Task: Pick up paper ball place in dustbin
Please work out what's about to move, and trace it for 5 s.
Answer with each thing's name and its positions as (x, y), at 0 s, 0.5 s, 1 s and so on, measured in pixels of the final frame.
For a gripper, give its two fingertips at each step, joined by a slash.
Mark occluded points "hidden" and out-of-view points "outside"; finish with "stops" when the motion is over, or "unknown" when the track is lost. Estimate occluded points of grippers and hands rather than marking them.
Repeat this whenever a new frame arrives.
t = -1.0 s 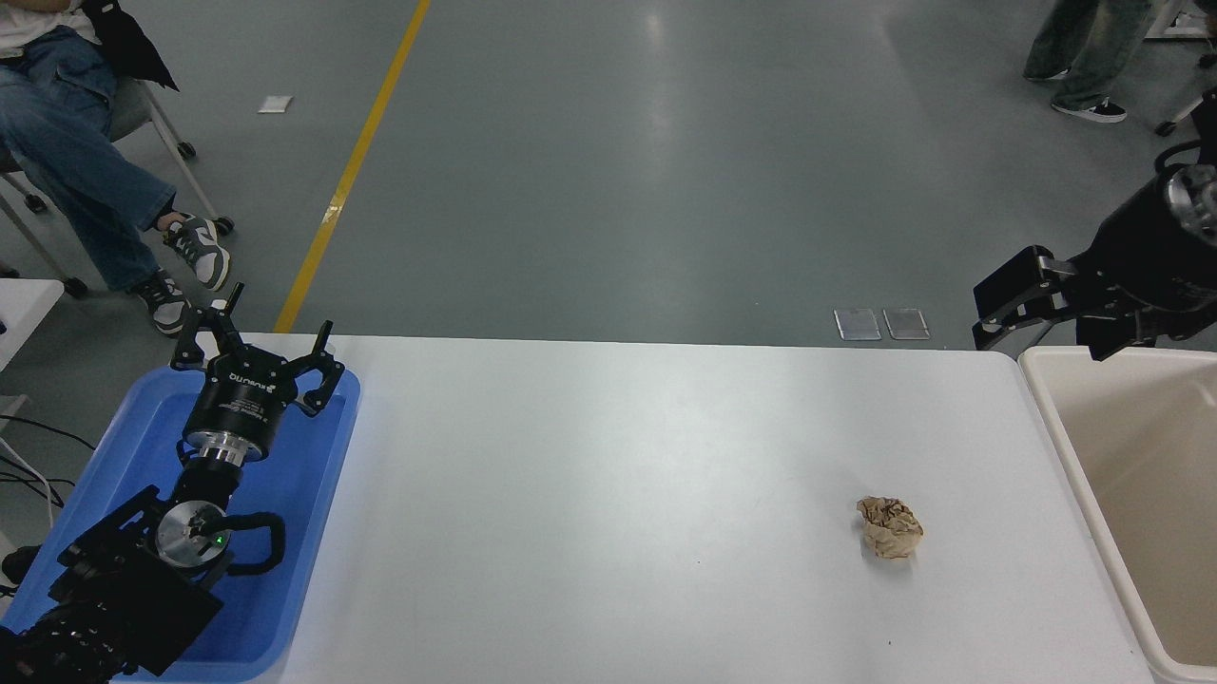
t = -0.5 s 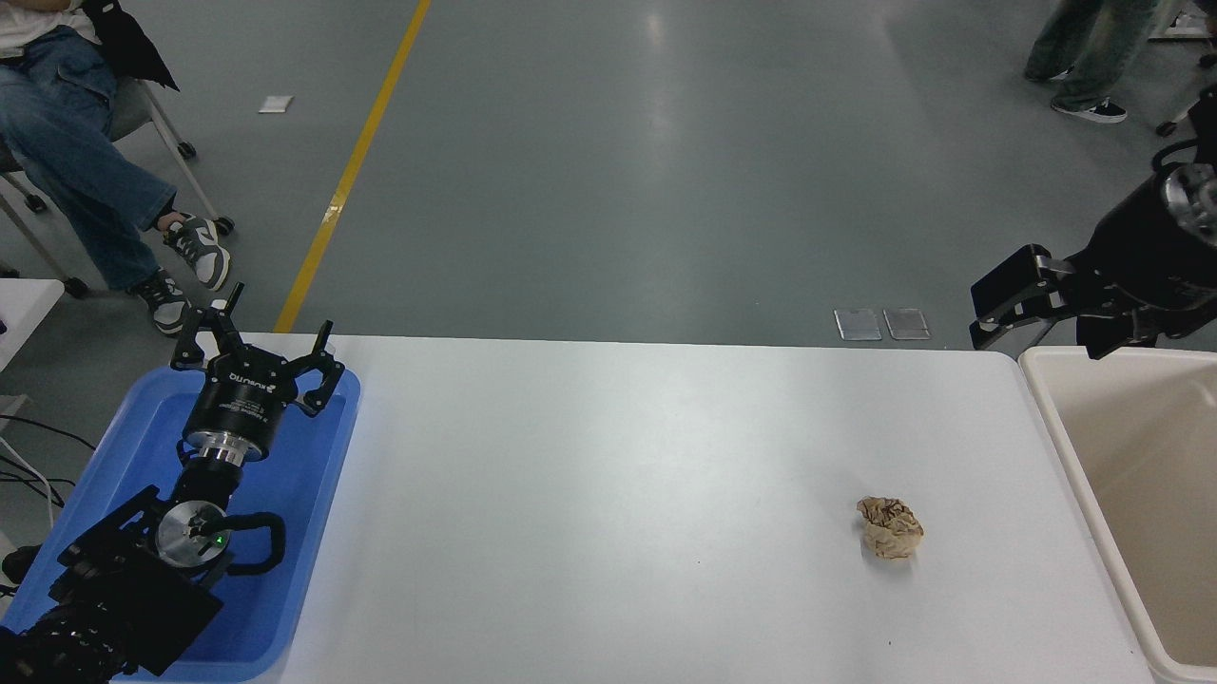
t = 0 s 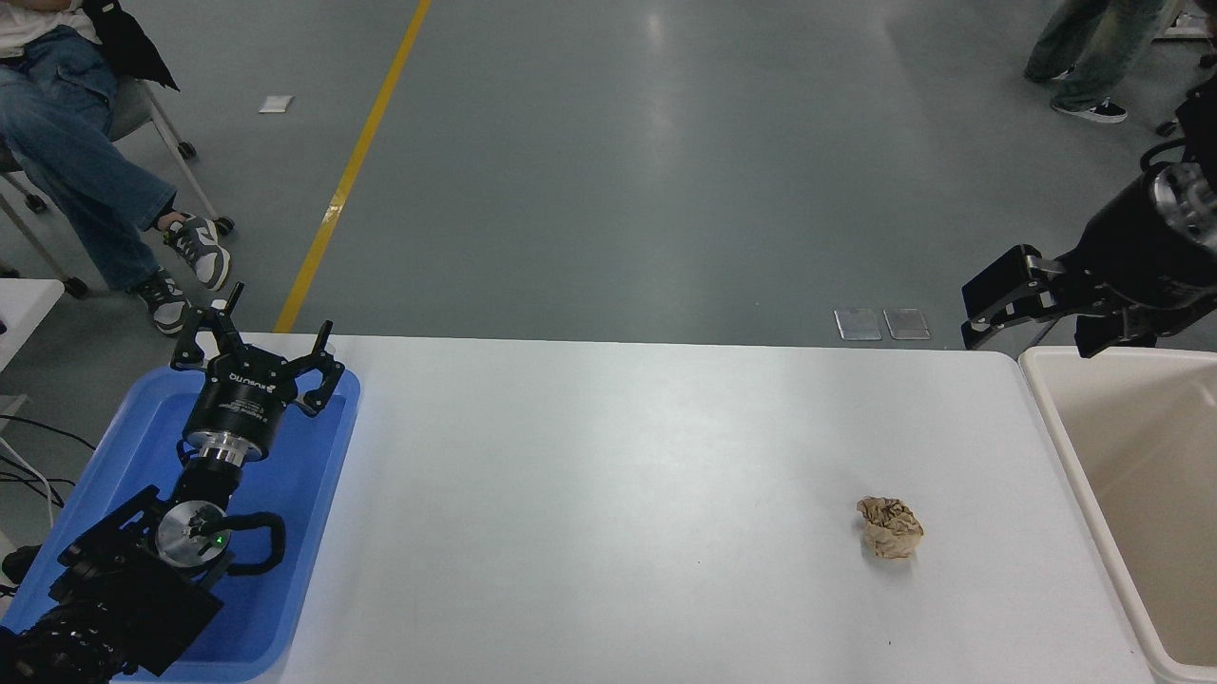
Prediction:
crumpled brown paper ball: (890, 528) (890, 528) (890, 528) (890, 528) (890, 528) (890, 528) (890, 528) (890, 528) (882, 528) (889, 505) (925, 418)
robot's right gripper: (973, 338)/(1079, 347) (972, 338)/(1078, 346) (979, 330)/(1082, 344) (979, 334)/(1082, 349) (965, 347)/(1063, 359) (902, 410)/(986, 415) (876, 482)/(953, 484) (871, 510)/(946, 514) (889, 529)/(897, 529) (893, 511)/(893, 511) (940, 418)/(940, 418)

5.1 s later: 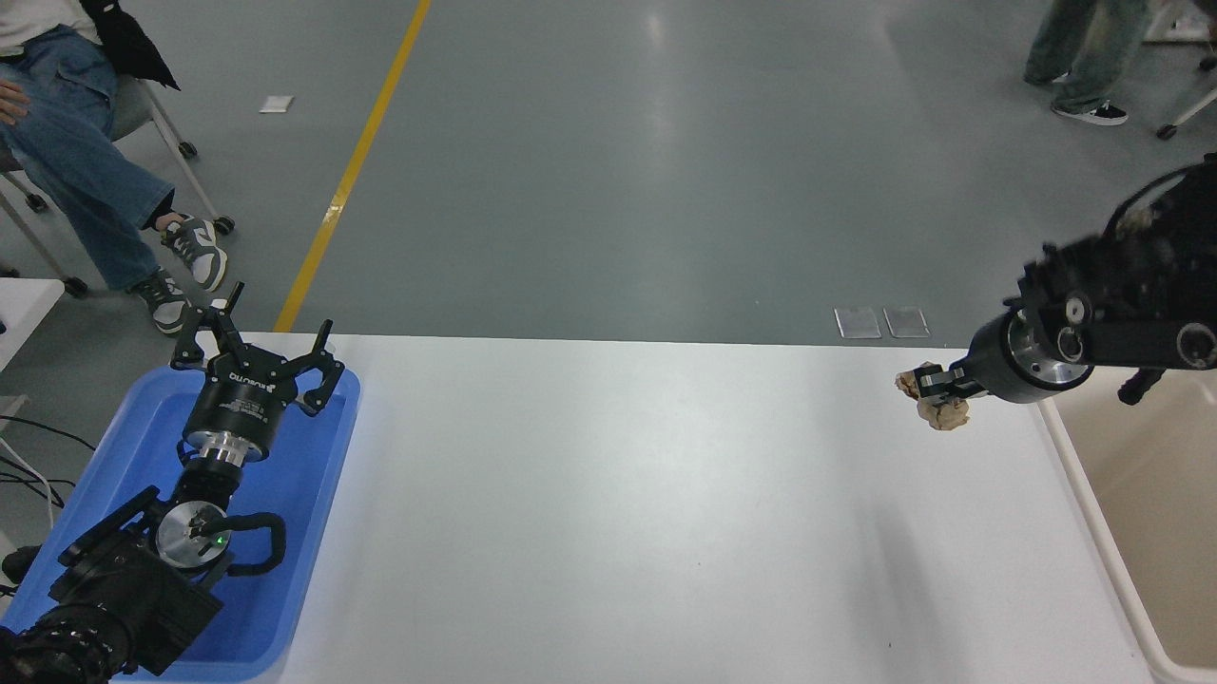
crumpled brown paper ball: (934, 397) (964, 301) (986, 269) (1101, 189) hidden hidden (1213, 475) (1205, 496) (1194, 511) hidden hidden
robot's right gripper: (949, 390)/(949, 390) (984, 281)/(984, 281) (997, 263)/(997, 263) (1117, 186)/(1117, 186) outside outside outside outside outside/(1208, 558) (1198, 435)/(1207, 511) (1082, 291)/(1116, 357)

